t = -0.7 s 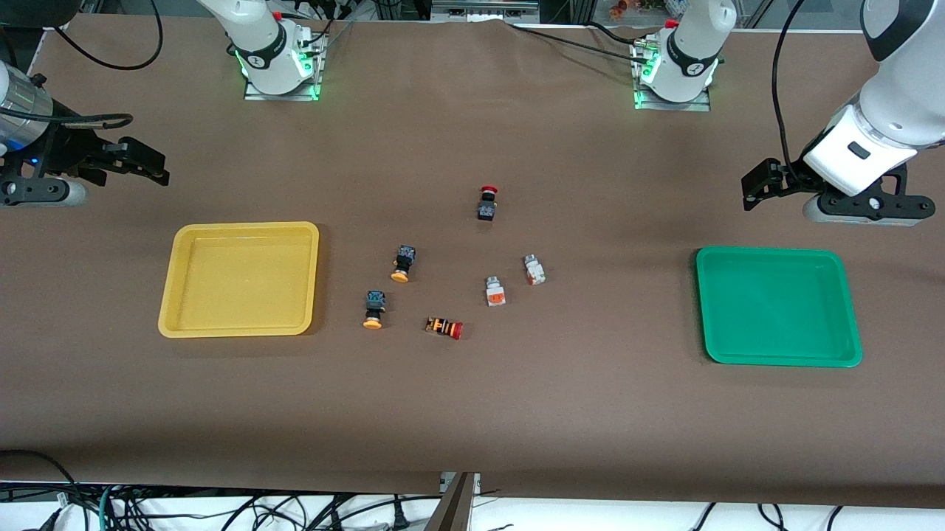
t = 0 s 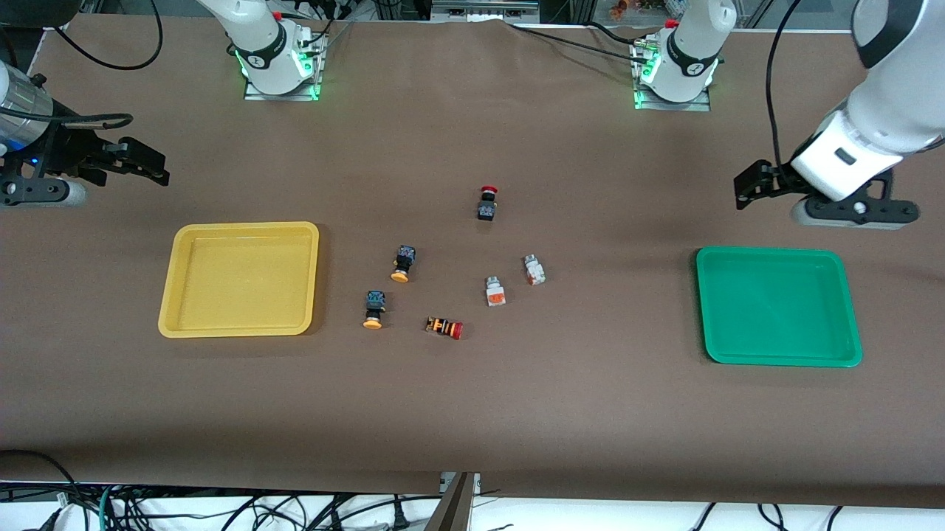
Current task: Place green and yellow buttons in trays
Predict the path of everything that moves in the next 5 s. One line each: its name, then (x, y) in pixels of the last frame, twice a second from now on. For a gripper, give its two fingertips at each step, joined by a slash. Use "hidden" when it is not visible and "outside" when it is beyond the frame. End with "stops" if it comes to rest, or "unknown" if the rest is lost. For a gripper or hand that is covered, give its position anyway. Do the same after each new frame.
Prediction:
yellow button with black body: (374, 308) (374, 308) (374, 308) (374, 308) (374, 308) (362, 309) (347, 310) (277, 301) (229, 288) stops
green button with white body: (495, 291) (495, 291) hidden hidden hidden hidden hidden hidden hidden (765, 291) (743, 292)
robot's left gripper: (739, 205)/(797, 208) (659, 217)/(709, 219) (575, 263)/(620, 260) (508, 284)/(552, 281) (483, 292)/(523, 292) (478, 293)/(516, 294) (483, 299)/(502, 299) (520, 295)/(539, 293) (654, 283)/(675, 282) (754, 300)/(774, 303) (731, 298)/(750, 302)
robot's right gripper: (107, 181)/(164, 181) (155, 225)/(205, 224) (254, 261)/(299, 263) (317, 288)/(357, 294) (346, 303)/(383, 309) (361, 306)/(383, 309) (354, 309)/(372, 310) (264, 297)/(283, 296) (216, 285)/(235, 283) (212, 279)/(230, 277) (202, 288)/(238, 284)

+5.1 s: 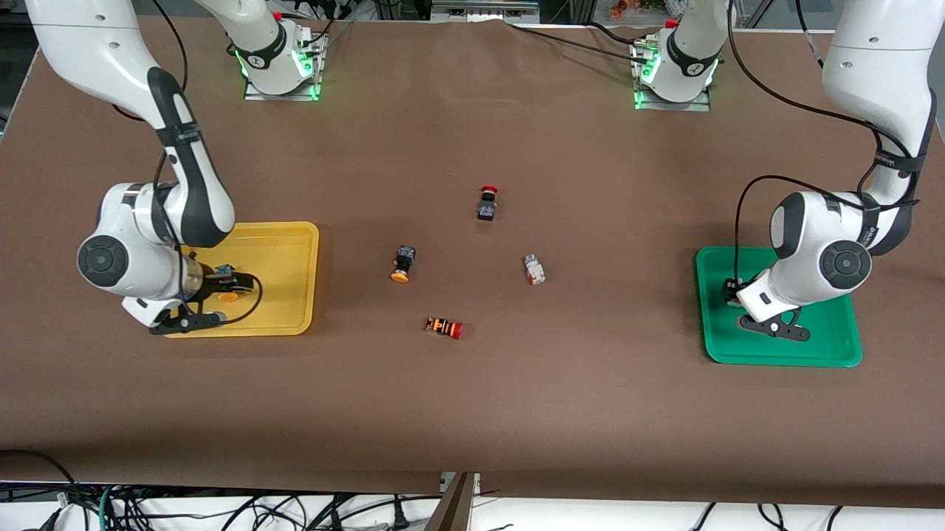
yellow button with black body: (402, 264) (402, 264) (402, 264) (402, 264) (381, 273) (298, 285) (280, 287) stops
green button with white body: (533, 268) (533, 268) (533, 268) hidden hidden hidden hidden (768, 290) (792, 307) (783, 305) (783, 305)
robot's left gripper: (729, 298)/(753, 303) (667, 274)/(710, 286) (540, 263)/(582, 261) (515, 271)/(552, 265) (526, 271)/(539, 269) (557, 270)/(571, 267) (673, 277)/(691, 277) (773, 291)/(790, 294) (784, 305)/(799, 310) (778, 304)/(815, 316) (780, 255)/(835, 276)
robot's right gripper: (207, 293)/(247, 288) (311, 277)/(350, 283) (379, 263)/(415, 272) (394, 257)/(418, 263) (386, 265)/(402, 268) (286, 281)/(303, 281) (271, 281)/(288, 280) (251, 287)/(287, 286) (205, 285)/(252, 284) (152, 228)/(206, 227) (120, 198)/(177, 198)

